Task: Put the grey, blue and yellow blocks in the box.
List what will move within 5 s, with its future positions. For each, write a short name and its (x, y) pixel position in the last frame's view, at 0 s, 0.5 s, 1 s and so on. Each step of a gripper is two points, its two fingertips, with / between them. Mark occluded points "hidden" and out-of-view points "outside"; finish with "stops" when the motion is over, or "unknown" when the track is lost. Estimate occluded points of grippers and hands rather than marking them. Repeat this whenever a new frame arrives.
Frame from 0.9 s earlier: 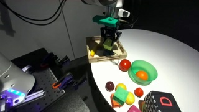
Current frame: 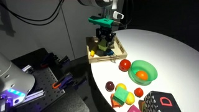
yellow-green block: (104, 45) (103, 48) (104, 49) (105, 49) stops
gripper: (107, 47)/(101, 44) (106, 49)/(100, 47) (107, 50)/(101, 48) (108, 50)/(103, 48) (108, 50)/(102, 48) (109, 49)/(101, 46) (111, 48)/(101, 44) (114, 46)/(105, 41) (117, 48)/(107, 42) (119, 49)/(106, 43) (122, 49)/(107, 42)

